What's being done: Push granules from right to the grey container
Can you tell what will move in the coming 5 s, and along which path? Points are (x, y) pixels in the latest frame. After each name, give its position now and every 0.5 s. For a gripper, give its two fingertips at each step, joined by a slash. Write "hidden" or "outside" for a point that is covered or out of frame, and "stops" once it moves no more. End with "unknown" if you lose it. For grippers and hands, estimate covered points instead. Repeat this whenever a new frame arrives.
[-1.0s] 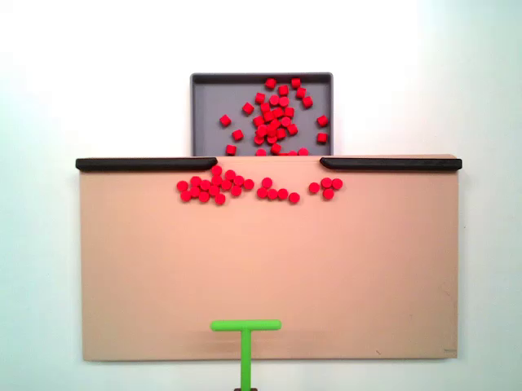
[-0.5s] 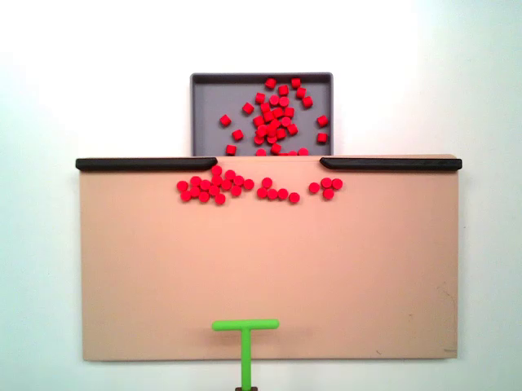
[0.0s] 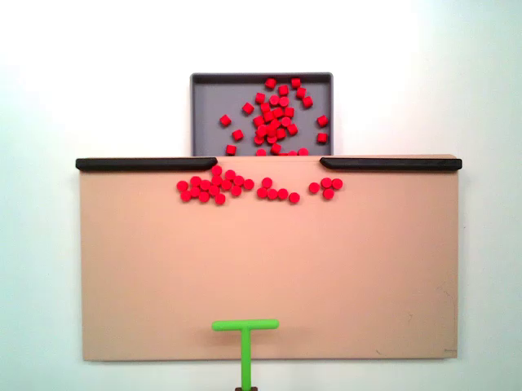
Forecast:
green T-shaped pusher with brown handle: (245, 362) (245, 362) (245, 362) (247, 362) (256, 361) (278, 359) (354, 349) (423, 317) (412, 261) (408, 239) (400, 223)
black robot gripper: outside outside outside outside outside outside outside (449, 348)/(462, 320) (439, 289)/(449, 260) (434, 268)/(444, 239) (423, 250)/(433, 222)

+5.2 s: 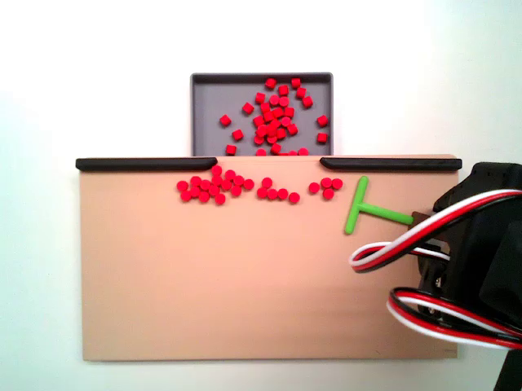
green T-shaped pusher with brown handle: (396, 217) (383, 213) (370, 209) (356, 205) (342, 200) (333, 189) (319, 189) (299, 206) (280, 223) (276, 271) (276, 326)
red cylindrical granule: (314, 188) (313, 189) (312, 190) (299, 187) (285, 184) (276, 178) (269, 173) (267, 170) stops
red cylindrical granule: (326, 183) (321, 182) (316, 180) (308, 177) (301, 174) hidden hidden hidden (295, 128) stops
red cylindrical granule: (337, 184) (332, 181) (326, 178) (315, 171) (305, 161) (307, 141) (308, 129) stops
red cylindrical granule: (328, 194) (325, 194) (323, 193) (310, 189) (296, 183) (287, 174) (283, 164) (286, 151) (288, 139) stops
red cylindrical granule: (294, 198) (294, 198) (294, 198) (293, 197) (291, 196) (282, 193) (277, 191) stops
red cylindrical granule: (282, 194) (282, 194) (282, 194) (282, 194) (281, 193) (276, 186) (273, 182) (271, 179) stops
black robot gripper: (419, 244)/(429, 216) (407, 238)/(416, 211) (395, 232)/(403, 206) (378, 229)/(388, 203) (362, 226)/(374, 200) (349, 219)/(365, 196) (330, 223)/(350, 204) (302, 244)/(326, 232) (273, 265)/(303, 260) (264, 312)/(295, 310) (260, 364)/(291, 365)

